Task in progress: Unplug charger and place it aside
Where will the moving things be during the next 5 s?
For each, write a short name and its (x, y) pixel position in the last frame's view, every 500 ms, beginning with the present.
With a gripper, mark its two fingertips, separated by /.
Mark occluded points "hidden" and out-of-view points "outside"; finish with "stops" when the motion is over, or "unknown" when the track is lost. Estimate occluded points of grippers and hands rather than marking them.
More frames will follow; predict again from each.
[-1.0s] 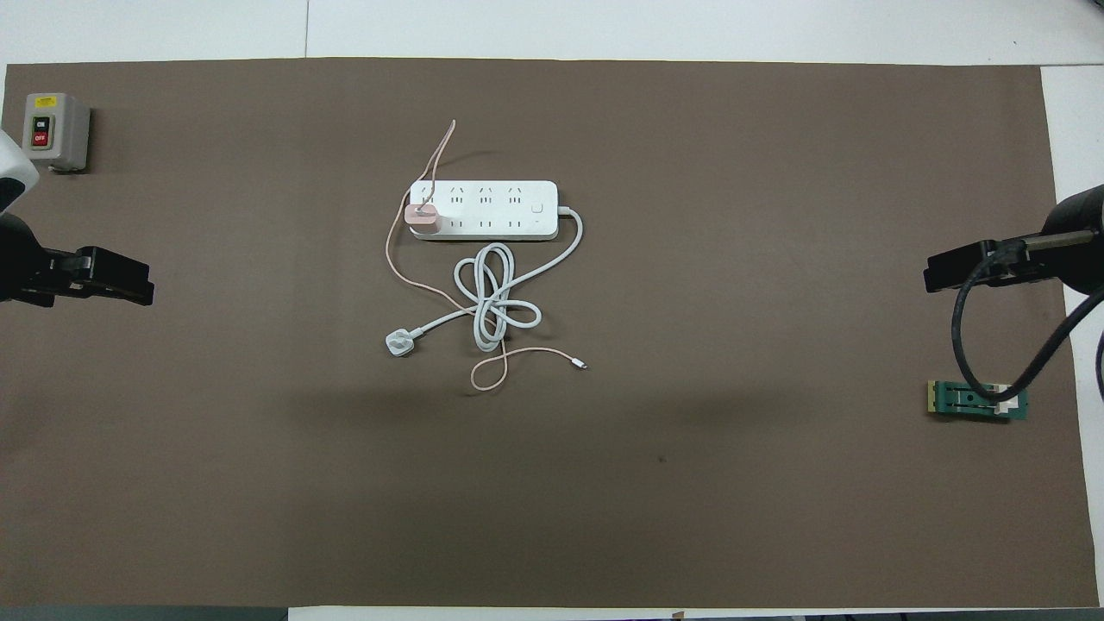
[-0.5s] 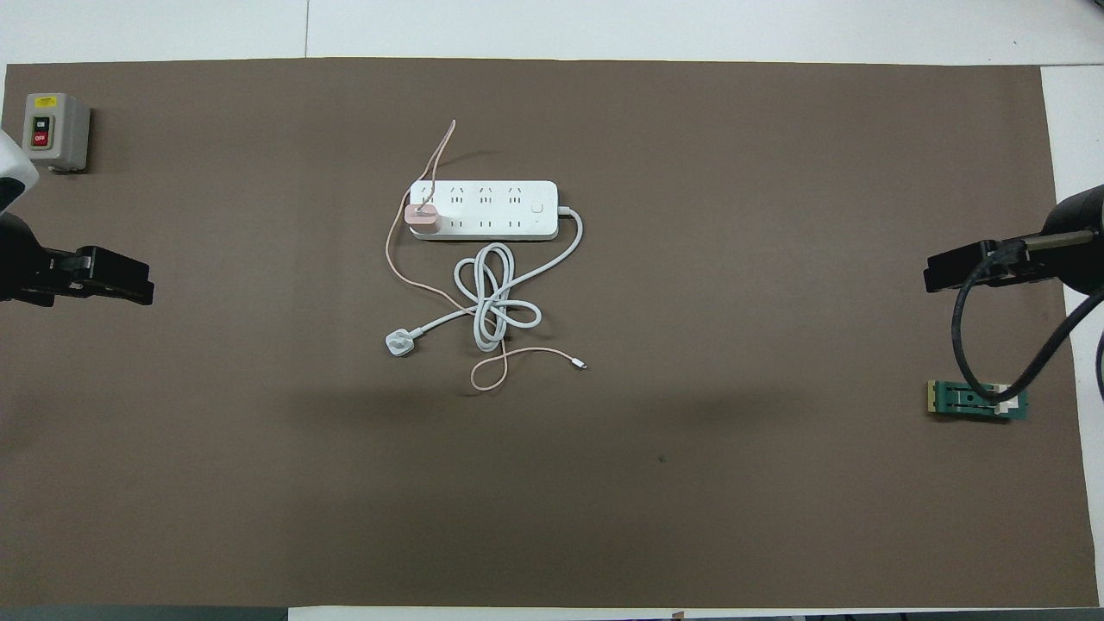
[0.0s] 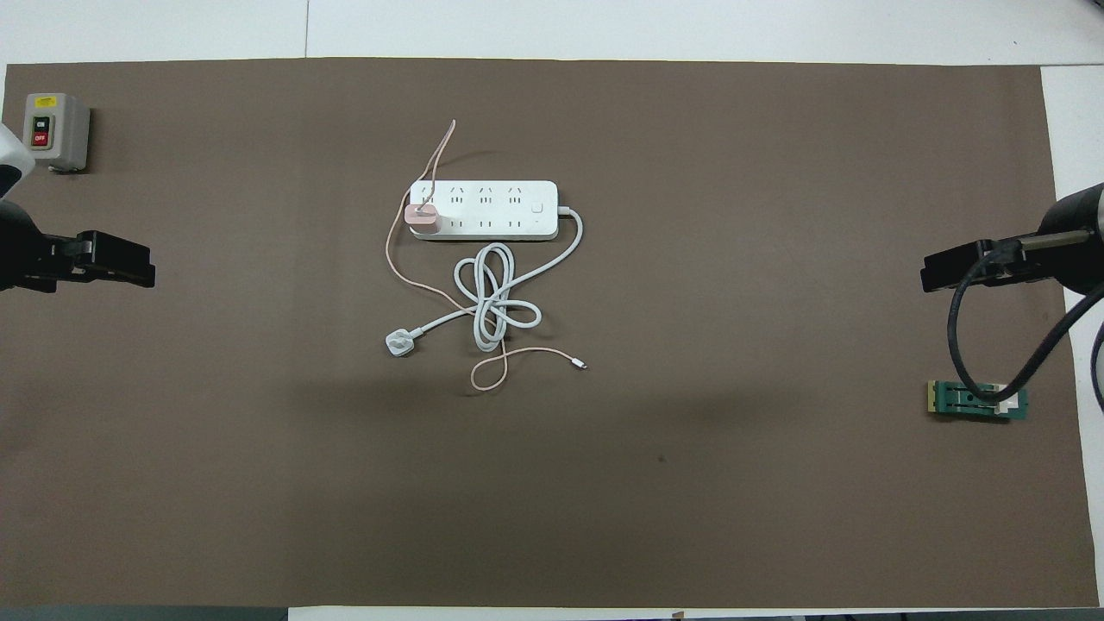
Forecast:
pink charger with cable: (423, 216) (423, 216) (423, 216) (423, 216) (423, 216) (423, 216) (423, 216) (420, 215) (347, 200) (157, 198) (148, 240)
robot's left gripper: (187, 253)/(100, 273) (305, 200)/(260, 261) (366, 166)/(355, 229) (403, 161)/(394, 222) (419, 181)/(412, 240) (416, 189)/(411, 238) (424, 210)/(421, 228) (423, 209)/(421, 227) (345, 193)/(339, 212) (165, 196)/(151, 215) (135, 223)/(113, 245)
robot's right gripper: (945, 290)/(856, 272) (713, 287)/(666, 227) (588, 263)/(572, 198) (536, 241)/(529, 181) (528, 241)/(519, 185) (531, 237)/(519, 181) (523, 237)/(512, 182) (522, 237)/(511, 182) (522, 237)/(511, 182) (523, 237)/(512, 181) (574, 208)/(560, 145)

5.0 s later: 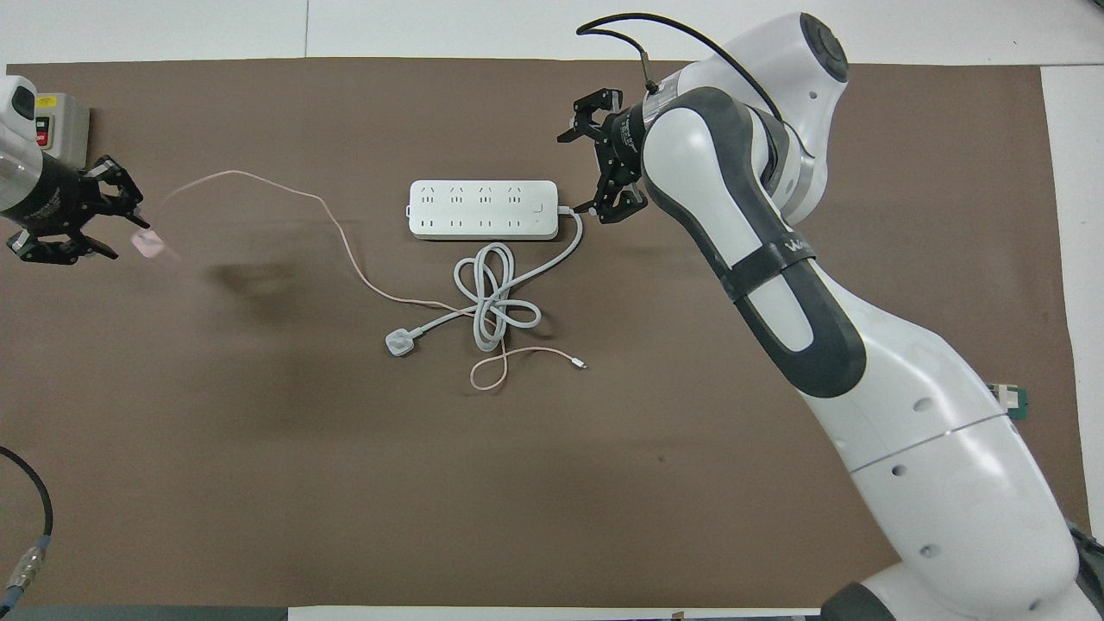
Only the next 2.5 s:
pink charger with cable: (148, 243) (205, 268) stops
robot's left gripper: (138, 224)/(112, 248) (125, 215)/(49, 251) (126, 249)/(34, 271) (142, 281)/(51, 288) (149, 275)/(57, 279) (160, 279)/(69, 283)
robot's right gripper: (578, 207)/(564, 143) (773, 229)/(702, 189) (969, 209)/(875, 221) (1037, 271)/(937, 285) stops

